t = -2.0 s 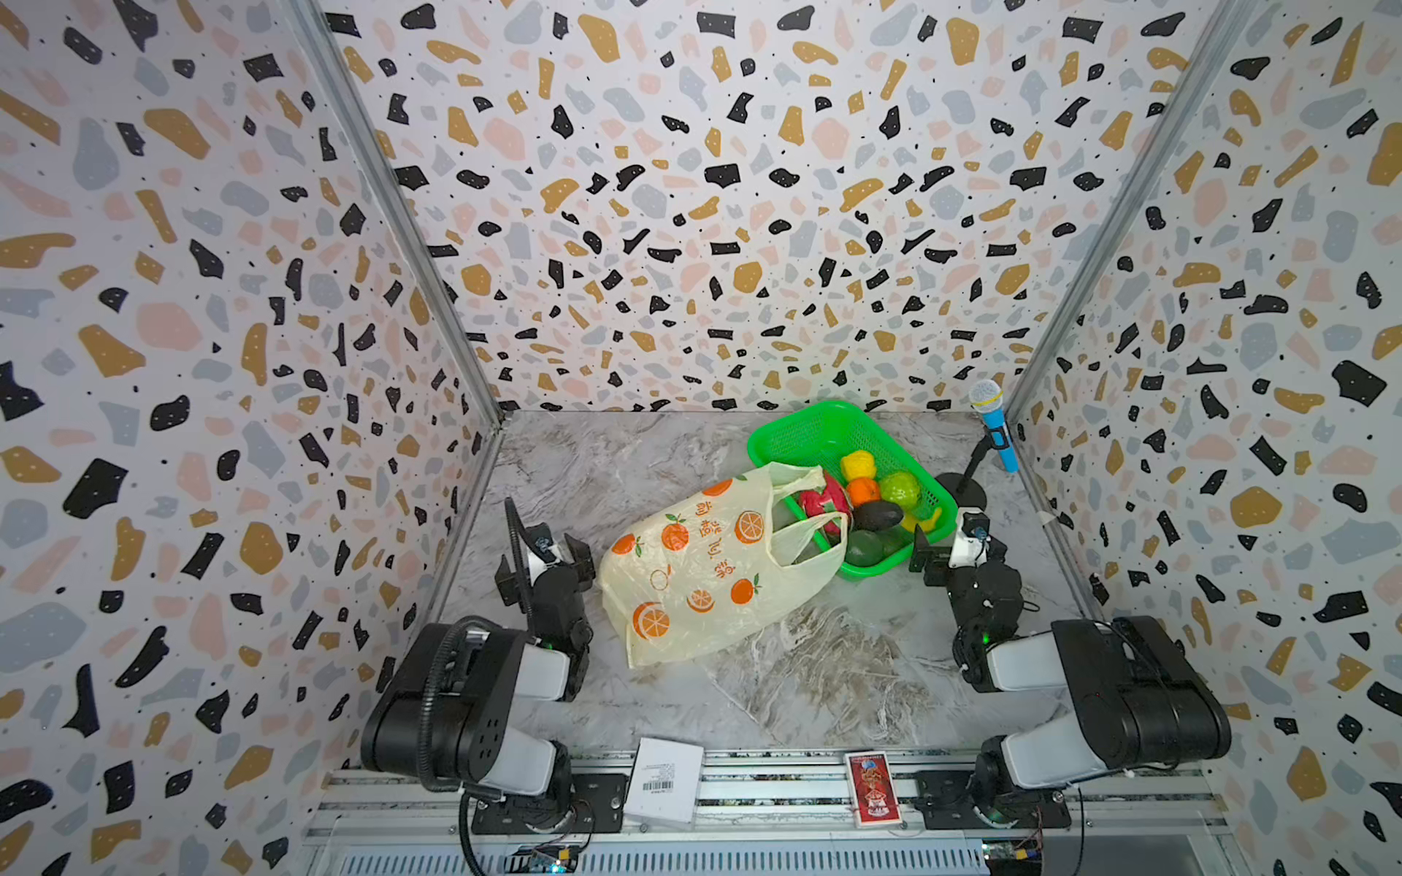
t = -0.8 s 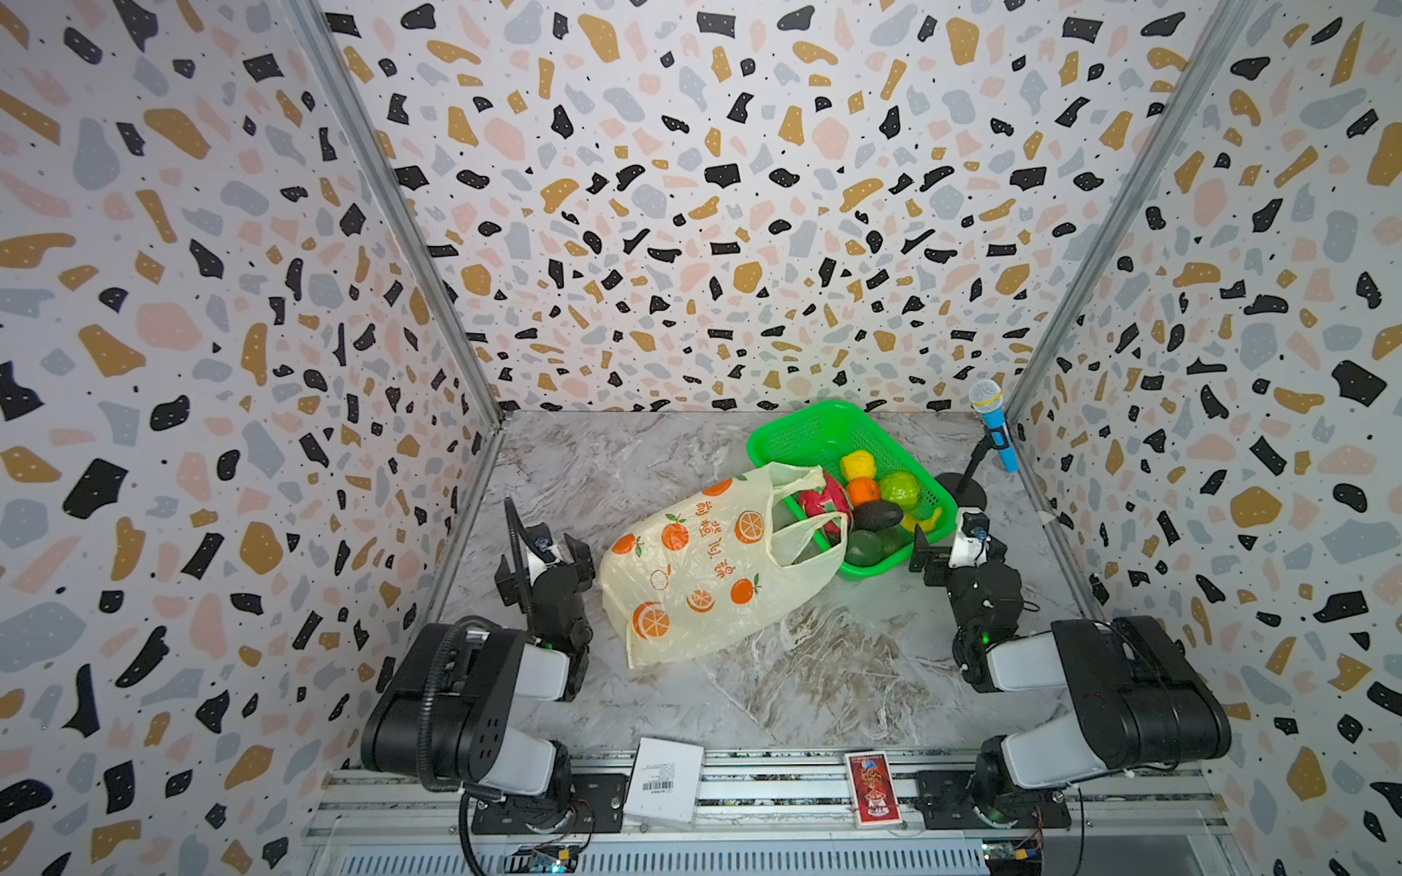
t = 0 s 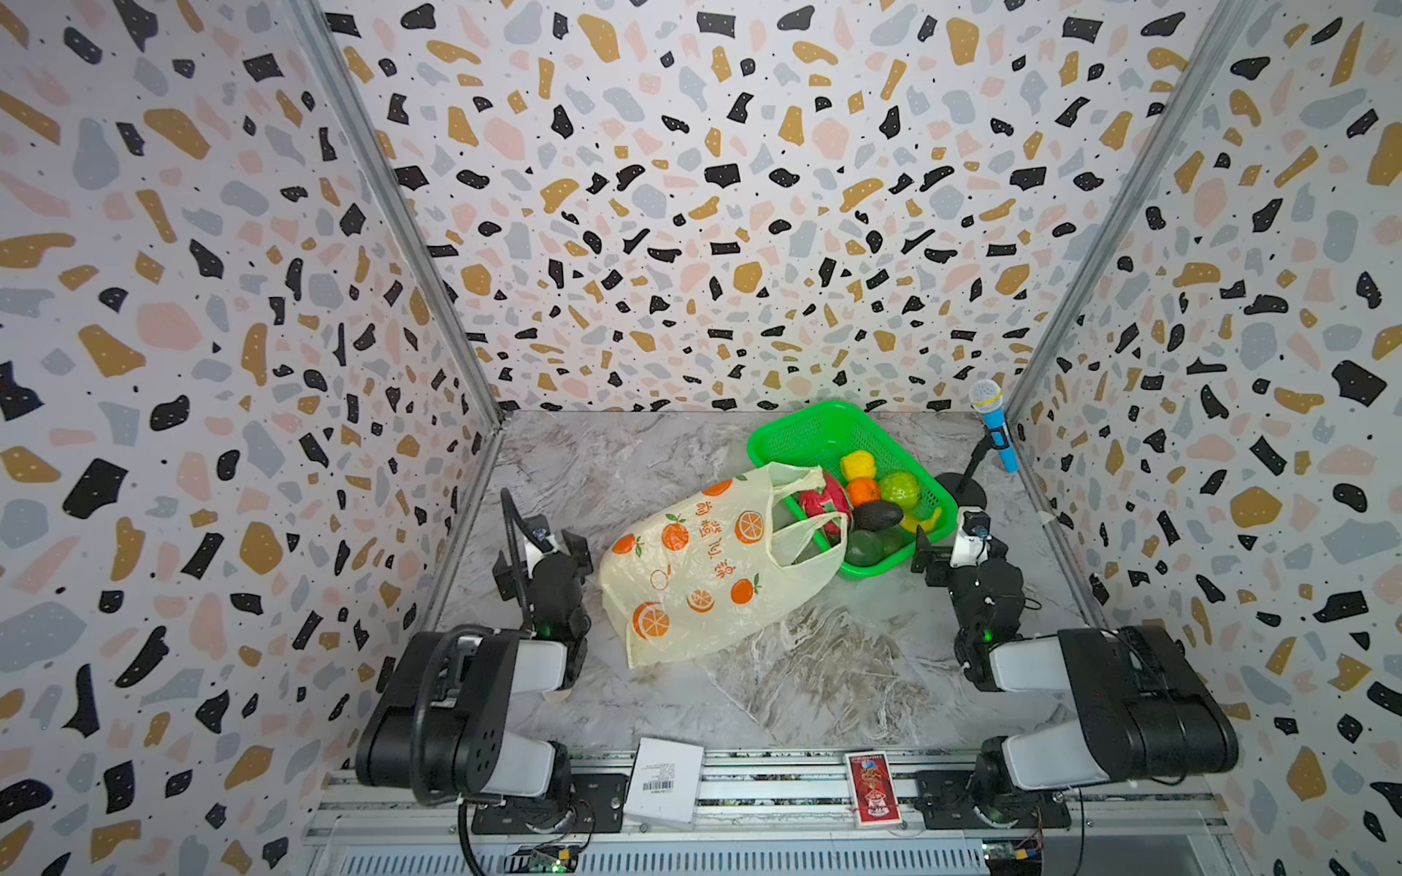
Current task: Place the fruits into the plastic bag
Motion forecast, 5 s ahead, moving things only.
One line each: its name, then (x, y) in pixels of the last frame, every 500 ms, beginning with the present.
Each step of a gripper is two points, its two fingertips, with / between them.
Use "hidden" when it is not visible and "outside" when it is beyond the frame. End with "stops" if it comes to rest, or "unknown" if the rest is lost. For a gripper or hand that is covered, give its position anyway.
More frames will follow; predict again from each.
robot's left gripper: (503, 550)/(559, 532) (569, 470)/(628, 451) (733, 512)/(788, 522) (737, 529)/(771, 534) (735, 502)/(735, 502) (725, 515)/(725, 515) (724, 505)/(724, 505) (722, 509)/(722, 509) (717, 513)/(717, 513) (718, 536)/(719, 536) (723, 535)/(723, 535)
robot's right gripper: (921, 525)/(975, 527) (931, 480)/(972, 498) (884, 555)/(921, 573) (886, 557)/(923, 574) (879, 527)/(915, 538) (836, 525)/(867, 516) (792, 549)/(821, 535) (782, 551)/(810, 542) (803, 544)/(803, 544) (819, 477)/(819, 477) (841, 483)/(841, 483)

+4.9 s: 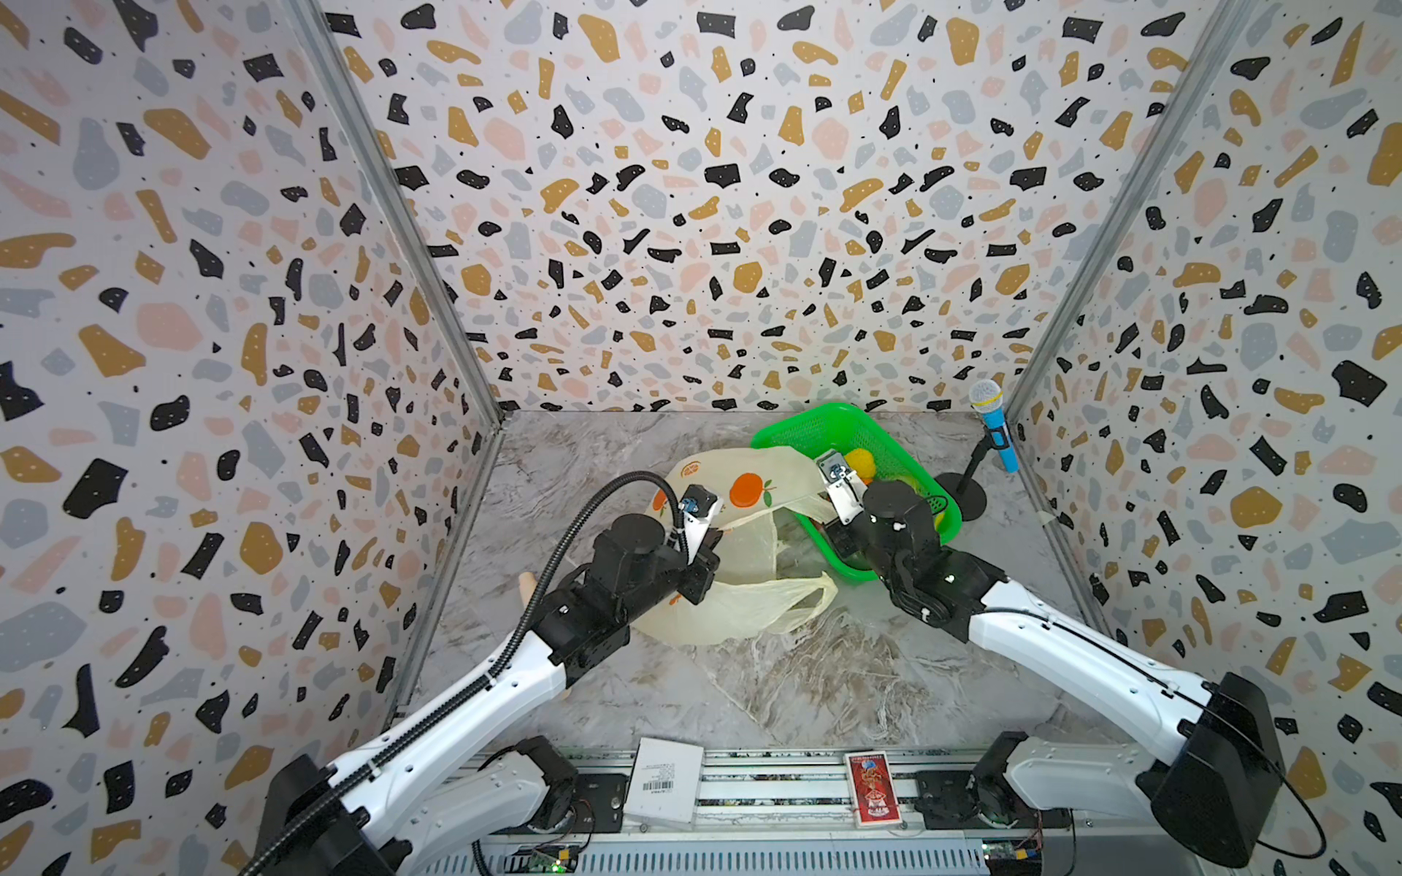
cream plastic bag with orange print: (719, 550) (717, 554) (721, 567) (722, 565) (716, 569) (746, 563) (750, 561) (745, 559) (745, 557) stops
robot's left gripper: (720, 532)/(720, 532) (733, 545)/(733, 545) (749, 545)/(749, 545) (756, 526)/(756, 526) (762, 515)/(762, 515) (755, 521)/(755, 521) (743, 508)/(743, 508) (743, 504)/(743, 504) stops
robot's right gripper: (837, 484)/(837, 484) (833, 449)/(842, 444) (813, 465)/(850, 451) (812, 515)/(842, 506) (761, 567)/(786, 556) (854, 507)/(888, 511) (858, 515)/(892, 512) (822, 574)/(846, 569) (814, 566)/(837, 568) (803, 564)/(823, 569) (819, 557)/(819, 557)

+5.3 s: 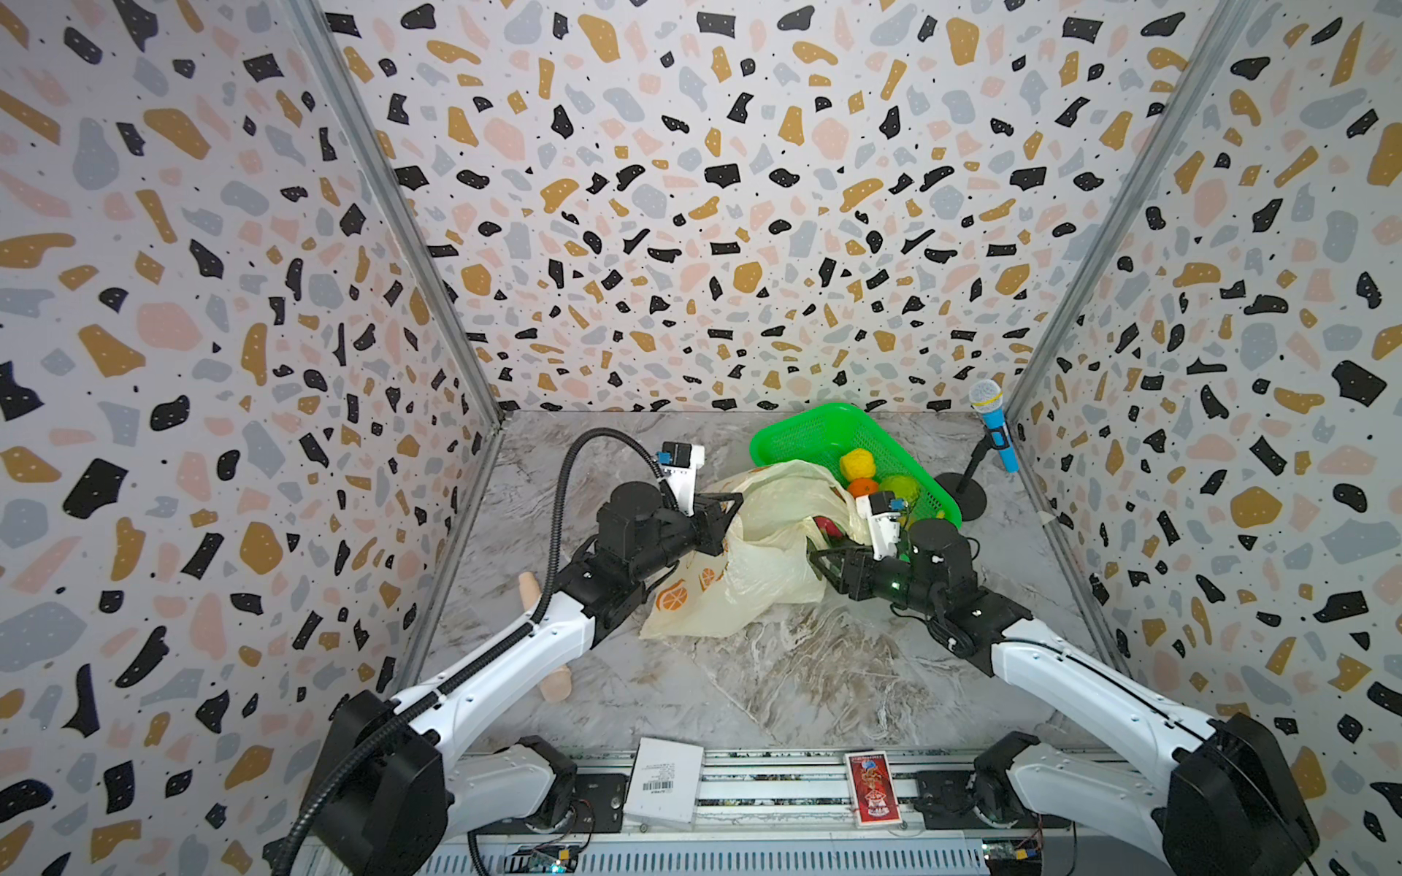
cream plastic bag with orange print: (745, 552) (740, 554) (743, 554) (743, 554) (740, 554) (736, 559) (721, 578) (720, 575) stops
robot's left gripper: (741, 497)/(741, 497) (741, 498)/(741, 498) (741, 498)/(741, 498) (741, 498)/(741, 498) (742, 499)/(742, 499) (741, 501)/(741, 501) (721, 481)/(764, 489) (765, 497)/(799, 516) (785, 511)/(816, 533) (810, 527)/(810, 527) (793, 503)/(793, 503)
robot's right gripper: (811, 554)/(825, 553) (796, 558)/(811, 551) (816, 547)/(828, 541) (807, 564)/(816, 558) (787, 562)/(794, 556) (783, 533)/(783, 533) (782, 556)/(782, 556) (783, 564)/(783, 564) (784, 554)/(784, 554) (787, 551)/(787, 551) (844, 527)/(866, 507)

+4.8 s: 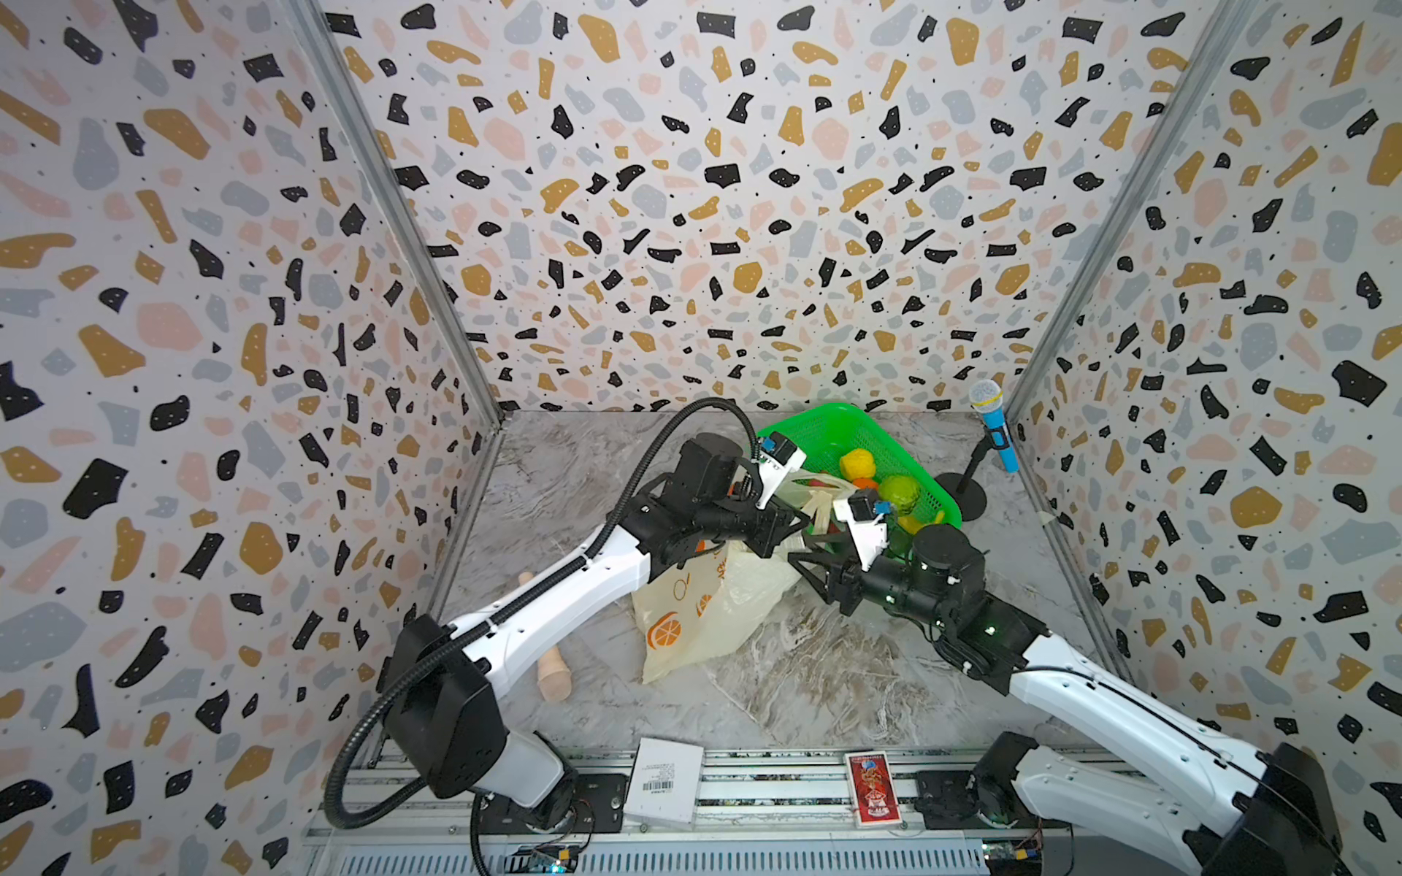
cream plastic bag with orange print: (716, 578) (715, 561) (733, 565) (727, 576) (720, 578) (719, 578) (716, 580) (701, 587) (727, 563) (771, 529) (797, 521)
robot's left gripper: (807, 518)/(807, 518) (787, 491)/(787, 491) (776, 508)/(776, 508) (765, 518)/(765, 518) (764, 523)/(764, 523) (763, 523)/(763, 523) (763, 523)/(763, 523) (766, 524)/(766, 524) (760, 521)/(763, 527) (702, 463)/(739, 506) (741, 474)/(773, 496)
robot's right gripper: (790, 554)/(803, 540) (868, 494)/(891, 488) (835, 499)/(854, 506) (794, 521)/(818, 530) (774, 535)/(798, 548) (779, 535)/(804, 548) (768, 543)/(789, 562) (753, 554)/(770, 578) (765, 543)/(765, 543) (805, 500)/(805, 500) (810, 510)/(810, 510)

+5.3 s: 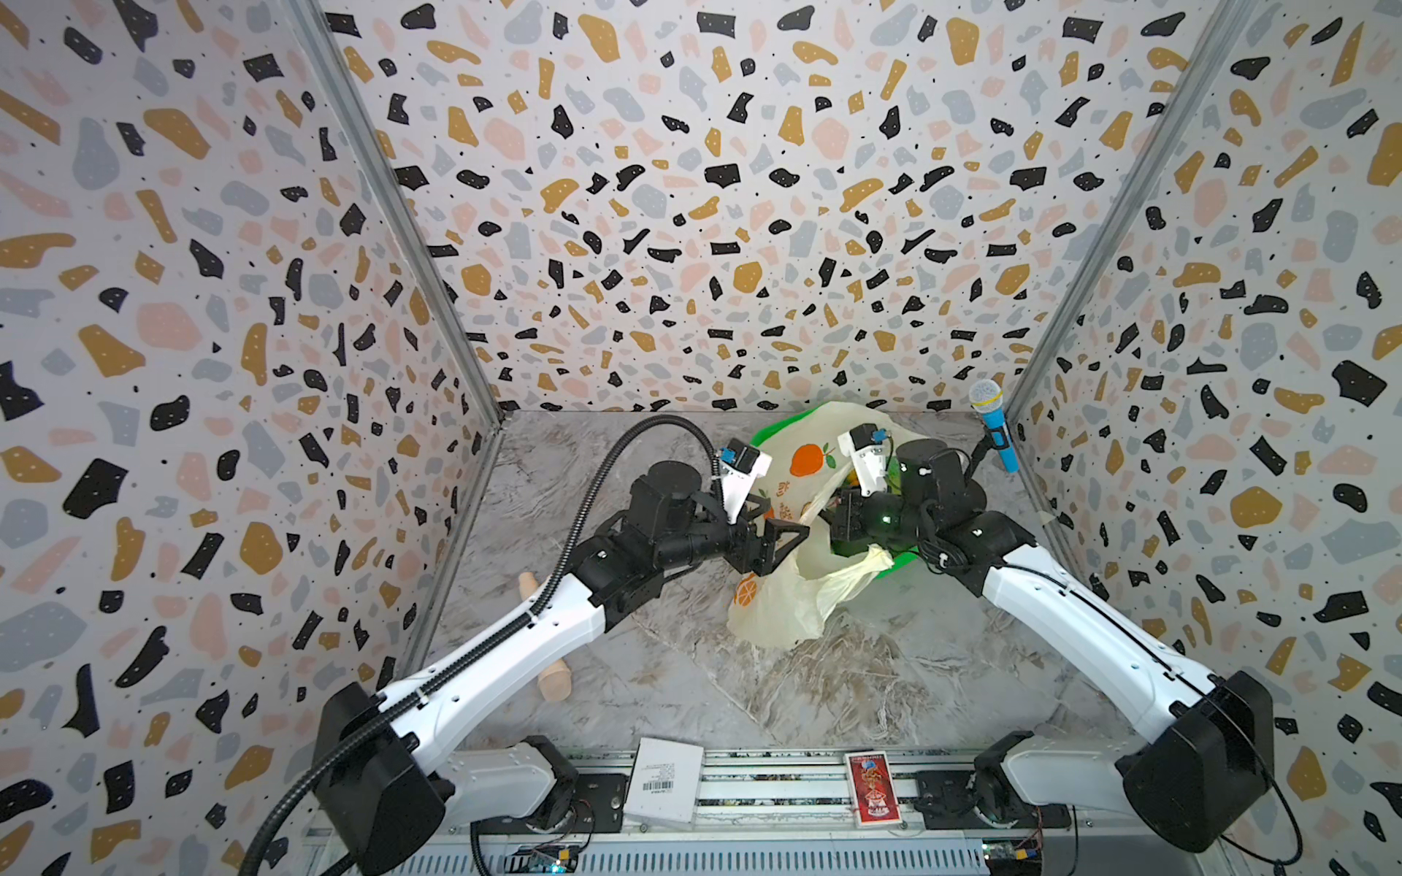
cream plastic bag with orange print: (804, 528) (807, 509) (779, 501) (762, 528) (756, 528) (759, 529) (758, 526) (752, 520) stops
robot's left gripper: (773, 505)/(807, 531) (795, 521)/(797, 522) (719, 463)/(719, 463) (738, 497)/(738, 497) (741, 493)/(741, 493) (742, 495)/(742, 495) (730, 486)/(730, 486) (710, 482)/(710, 482) (695, 480)/(695, 480) stops
robot's right gripper: (807, 501)/(807, 501) (802, 497)/(802, 497) (839, 520)/(840, 520) (820, 522)/(839, 521) (770, 574)/(783, 559) (737, 637)/(749, 612) (803, 558)/(834, 534) (874, 509)/(912, 512) (843, 529)/(885, 537) (835, 541)/(870, 544) (846, 524)/(867, 527)

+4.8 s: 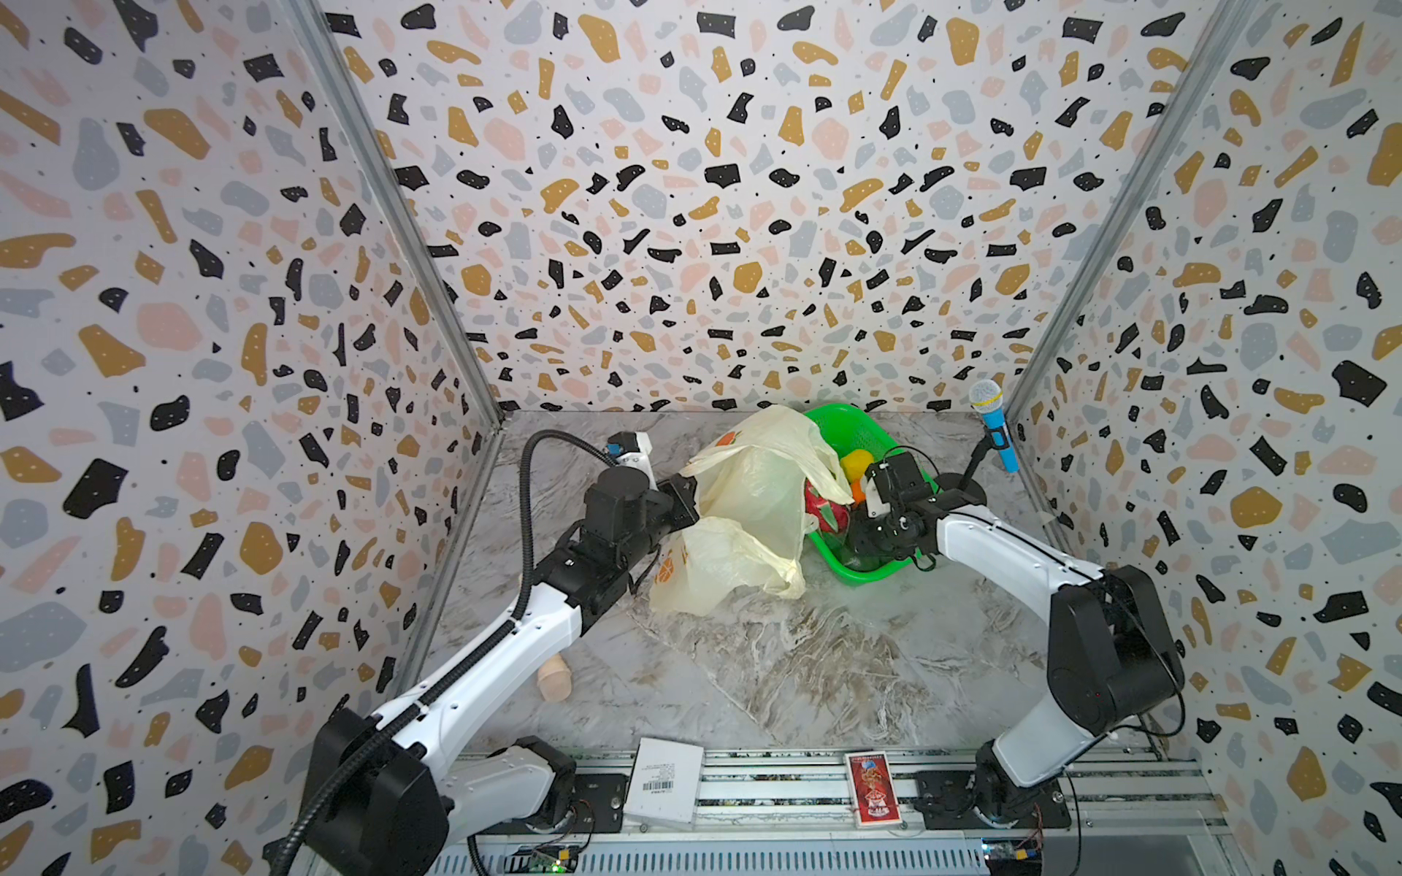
cream plastic bag with orange print: (747, 515) (747, 517) (747, 517) (747, 517) (747, 521) (743, 526) (735, 524) (740, 532) (745, 534) (764, 534) (780, 526)
round green fruit: hidden hidden (898, 503) (899, 497) (880, 468) (790, 434) (765, 460) (771, 489) (761, 500) (767, 480) (773, 458)
robot's left gripper: (693, 478)/(693, 478) (694, 480)/(694, 480) (695, 480)/(695, 480) (695, 481)/(695, 481) (696, 482)/(696, 482) (716, 470)/(716, 470) (727, 452)/(727, 452) (728, 459)/(728, 459) (746, 469)/(746, 469) (748, 476)/(748, 476) (743, 523)/(743, 523)
robot's right gripper: (844, 538)/(862, 540) (860, 499)/(895, 508) (883, 489)/(923, 518) (882, 491)/(900, 513) (880, 448)/(900, 461) (764, 449)/(786, 442) (744, 465)/(767, 458) (759, 515)/(779, 505) (732, 525)/(752, 518) (761, 461)/(783, 463) (725, 497)/(755, 494)

